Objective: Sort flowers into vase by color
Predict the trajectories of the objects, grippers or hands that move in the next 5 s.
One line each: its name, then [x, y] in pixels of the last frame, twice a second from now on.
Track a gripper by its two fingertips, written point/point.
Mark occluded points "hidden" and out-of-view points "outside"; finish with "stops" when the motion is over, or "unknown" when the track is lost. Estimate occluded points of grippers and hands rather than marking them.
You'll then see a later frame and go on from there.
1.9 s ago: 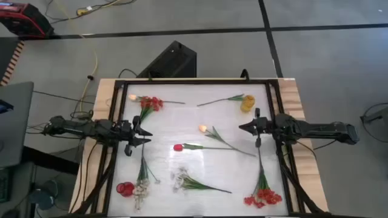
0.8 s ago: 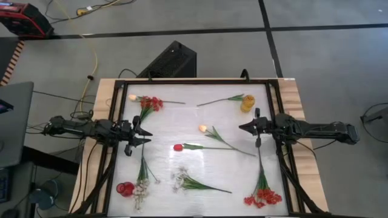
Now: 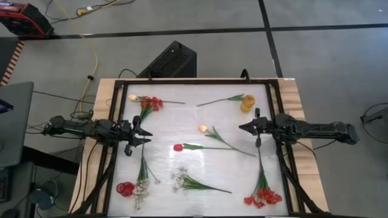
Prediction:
robot's left gripper: [152, 136]/[151, 140] [152, 136]/[151, 140] [152, 127]/[152, 131] [151, 122]/[152, 126] [151, 122]/[151, 126] [153, 121]/[154, 125] [153, 112]/[155, 116] [156, 115]/[158, 120] [147, 113]/[150, 117] [140, 113]/[146, 118] [138, 114]/[144, 119]
robot's right gripper: [239, 127]/[239, 127] [239, 127]/[239, 127] [239, 127]/[239, 127] [239, 127]/[239, 126] [239, 125]/[239, 124] [233, 123]/[233, 122] [219, 128]/[219, 127] [206, 140]/[206, 138] [199, 142]/[198, 137] stops

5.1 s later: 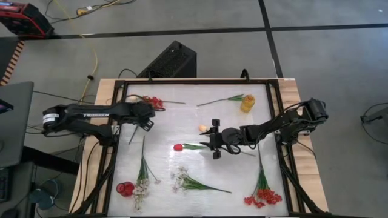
red flower bunch: [148, 110] [149, 111] [156, 105] [161, 114] [147, 147] [122, 189] [115, 192] [121, 196] [122, 192] [122, 180] [119, 183]
robot's left gripper: [137, 114]/[144, 119] [139, 118]/[145, 122] [147, 112]/[147, 112] [163, 120]/[163, 120] [150, 159]/[149, 160] [129, 190]/[129, 191] [122, 193]/[121, 193] [125, 195]/[124, 195] [127, 191]/[127, 191] [123, 185]/[123, 185] [124, 184]/[121, 186]
robot's right gripper: [200, 143]/[200, 135] [202, 146]/[202, 138] [208, 157]/[209, 149] [208, 164]/[208, 156] [208, 165]/[208, 157] [207, 165]/[208, 157] [206, 165]/[206, 157] stops

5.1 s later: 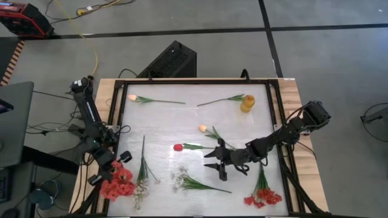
red flower bunch: [118, 183] [120, 177] [120, 175] [120, 175] [123, 173] [126, 172] [124, 175] [128, 173] stops
robot's left gripper: [124, 184]/[121, 186] [124, 180]/[121, 182] [124, 180]/[122, 181] [125, 179]/[122, 181] [126, 177]/[123, 179] [130, 173]/[126, 176] [132, 172]/[124, 178] [130, 158]/[126, 165] [133, 140]/[132, 146] [139, 122]/[141, 128] [147, 121]/[148, 128]
robot's right gripper: [204, 166]/[204, 157] [204, 166]/[204, 157] [204, 166]/[204, 157] [204, 165]/[204, 156] [203, 164]/[204, 155] [203, 163]/[203, 155] [202, 159]/[202, 151] [201, 161]/[201, 153] [201, 161]/[202, 153] [214, 161]/[214, 154] [247, 166]/[243, 160]

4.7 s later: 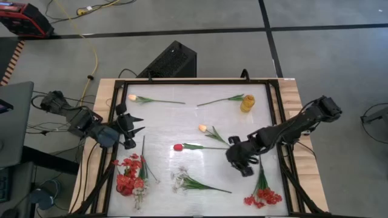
red flower bunch: [263, 190] [263, 190] [263, 190] [260, 190] [249, 191] [237, 186] [221, 151] [195, 128] [177, 125] [174, 123] [160, 109]
robot's left gripper: [144, 120]/[145, 127] [147, 120]/[148, 126] [148, 119]/[149, 125] [148, 119]/[150, 126] [150, 122]/[151, 128] [151, 124]/[152, 130] [156, 131]/[154, 139] [160, 124]/[159, 132] [161, 125]/[160, 132] [161, 126]/[160, 131] [159, 126]/[159, 126]
robot's right gripper: [232, 166]/[230, 159] [259, 165]/[254, 160] [269, 167]/[262, 165] [264, 169]/[260, 167] [257, 172]/[256, 172] [243, 178]/[242, 178] [204, 141]/[204, 140] [176, 127]/[176, 126] [161, 129]/[161, 128] [161, 129]/[161, 127] [162, 133]/[161, 127]

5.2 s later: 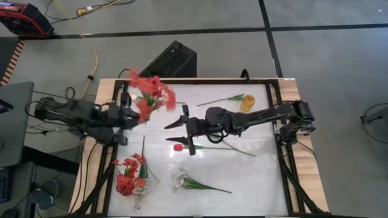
red flower bunch: [150, 101] [114, 121] [79, 141] [77, 158] [75, 163] [84, 183] [92, 197] [99, 200] [106, 202] [109, 203] [110, 202]
robot's left gripper: [150, 118]/[150, 118] [119, 137]/[119, 137] [100, 161]/[100, 161] [103, 172]/[103, 172] [103, 179]/[103, 179] [108, 190]/[108, 190] [113, 194]/[113, 194] [118, 194]/[118, 194] stops
robot's right gripper: [166, 138]/[165, 127] [178, 162]/[176, 151] [178, 171]/[176, 159] [179, 183]/[179, 171] [179, 185]/[179, 174] [178, 184]/[178, 172] [178, 184]/[179, 172] [179, 184]/[179, 172] [178, 184]/[178, 172] [163, 201]/[159, 188] [141, 202]/[141, 201]

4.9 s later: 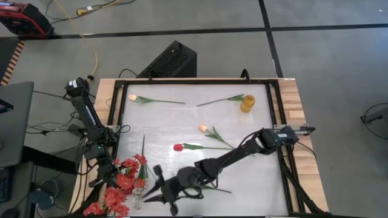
red flower bunch: [130, 174] [130, 174] [131, 173] [133, 172] [134, 170] [134, 169] [134, 169] [135, 166] [132, 165] stops
red flower bunch: [110, 202] [110, 202] [116, 199] [119, 196] [126, 190] [126, 188] [126, 190] [126, 192] [127, 193] [129, 193] [130, 193]
robot's left gripper: [120, 193]/[120, 193] [120, 193]/[120, 193] [122, 192]/[122, 192] [123, 191]/[123, 191] [127, 188]/[127, 188] [127, 188]/[125, 190] [127, 189]/[124, 191] [127, 182]/[125, 184] [120, 177]/[118, 179] [111, 171]/[109, 174] [128, 129]/[127, 132]
robot's right gripper: [144, 202]/[143, 198] [132, 197]/[132, 197] [134, 203]/[134, 203] [133, 201]/[133, 201] [132, 199]/[132, 199] [132, 198]/[132, 198] [132, 197]/[132, 197] [133, 197]/[133, 197] [133, 197]/[133, 197] [154, 186]/[154, 186] [203, 174]/[203, 173]

